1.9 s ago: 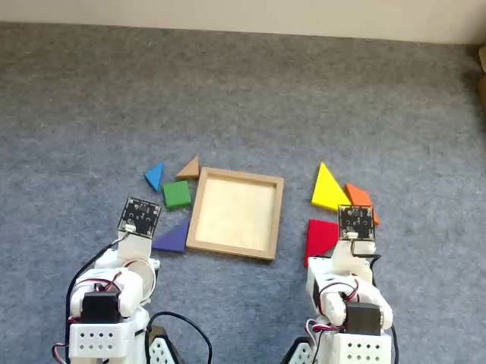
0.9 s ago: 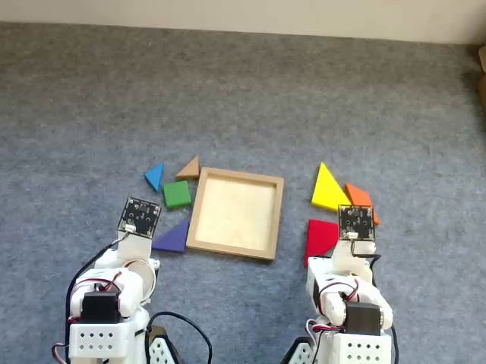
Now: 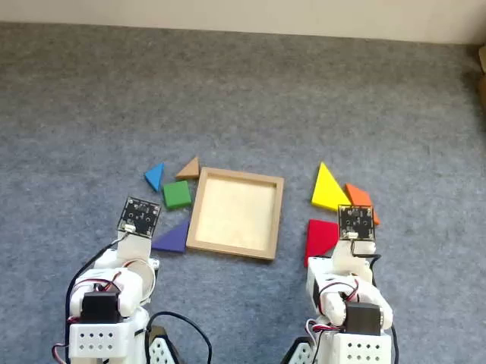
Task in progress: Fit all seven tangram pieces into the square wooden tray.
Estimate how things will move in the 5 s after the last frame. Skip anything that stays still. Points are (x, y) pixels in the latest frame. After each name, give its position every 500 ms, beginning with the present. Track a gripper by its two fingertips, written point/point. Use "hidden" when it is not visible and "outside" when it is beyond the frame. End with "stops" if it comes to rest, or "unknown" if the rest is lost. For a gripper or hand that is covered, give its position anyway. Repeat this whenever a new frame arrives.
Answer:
left gripper: (137, 251)/(143, 253) (123, 253)/(129, 253) (112, 254)/(118, 254) (106, 255)/(112, 255) (102, 256)/(108, 256) (102, 256)/(108, 256) (99, 257)/(105, 256) stops
right gripper: (339, 254)/(345, 254) (345, 246)/(351, 247) (355, 231)/(360, 233) (363, 202)/(367, 202) (352, 187)/(357, 187) (332, 181)/(344, 180) (319, 189)/(341, 183) (315, 194)/(345, 184) (317, 196)/(345, 187) stops

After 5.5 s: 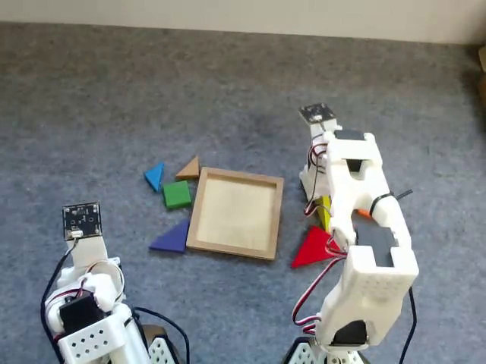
large yellow triangle: (332, 202) (292, 172) (267, 165) (254, 179) (243, 191) (242, 195) (242, 200) (242, 205) (242, 210) (243, 212) (233, 224)
left gripper: (96, 259)/(102, 257) (96, 259)/(102, 257) (92, 260)/(98, 258) (86, 262)/(92, 261) (82, 264)/(88, 262) stops
right gripper: (321, 197)/(342, 190) (284, 176)/(305, 166) (261, 175)/(279, 161) (250, 190)/(263, 173) (239, 202)/(249, 183) (238, 206)/(247, 187) (238, 211)/(247, 192) (238, 215)/(247, 195) (237, 219)/(246, 199) (237, 220)/(247, 200) (229, 229)/(240, 211)

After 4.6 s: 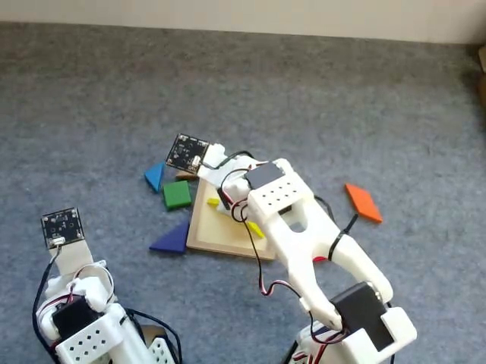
large yellow triangle: (243, 212) (229, 229) (226, 226) (226, 226) (227, 218) (231, 211) (238, 204) (238, 204) (238, 204) (239, 196) (239, 190)
right gripper: (238, 220)/(247, 200) (226, 232)/(238, 215) (226, 234)/(237, 219) (221, 241)/(232, 227) (222, 232)/(232, 220) (231, 220)/(240, 209) (245, 205)/(254, 196) (247, 205)/(256, 196) (253, 211)/(261, 205) (251, 197)/(260, 192) (252, 182)/(260, 178)

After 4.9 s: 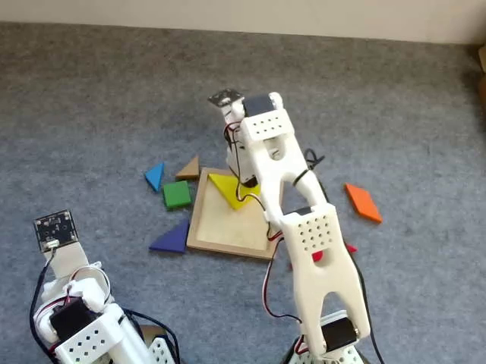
large red triangle: (320, 248) (320, 248) (320, 248) (320, 248) (320, 248) (320, 248) (320, 248) (318, 246) (317, 246) (322, 243) (330, 235)
right gripper: (250, 187)/(258, 182) (260, 166)/(268, 162) (270, 162)/(278, 158) (296, 184)/(305, 182) (316, 226)/(326, 226) (322, 231)/(330, 236) (321, 232)/(335, 241) (311, 232)/(335, 247) (303, 232)/(334, 252) (307, 232)/(335, 249) (314, 229)/(342, 241)

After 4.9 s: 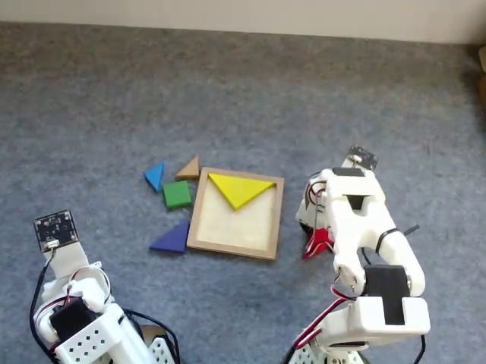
large red triangle: (329, 237) (334, 227) stops
right gripper: (313, 232)/(342, 243) (320, 215)/(344, 232) (321, 214)/(344, 232) (322, 213)/(344, 233) (323, 212)/(344, 233) (325, 211)/(344, 234) (328, 211)/(343, 234) (322, 213)/(343, 230) (315, 216)/(343, 224) (305, 217)/(347, 226) (302, 222)/(350, 231)

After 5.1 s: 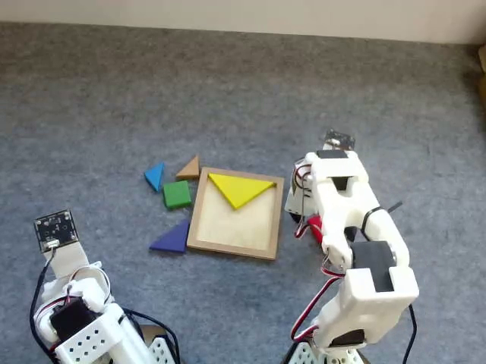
large red triangle: (331, 228) (332, 227) (333, 226) (332, 224) (331, 223) (331, 223) (331, 223) (332, 223) (322, 222) (305, 220) (280, 216)
right gripper: (302, 223)/(351, 232) (307, 220)/(349, 230) (311, 218)/(348, 227) (312, 216)/(346, 224) (313, 214)/(345, 223) (313, 214)/(345, 224) (312, 215)/(344, 225) (312, 215)/(345, 224) (303, 215)/(335, 221) (287, 216)/(319, 218) (262, 215)/(293, 213)

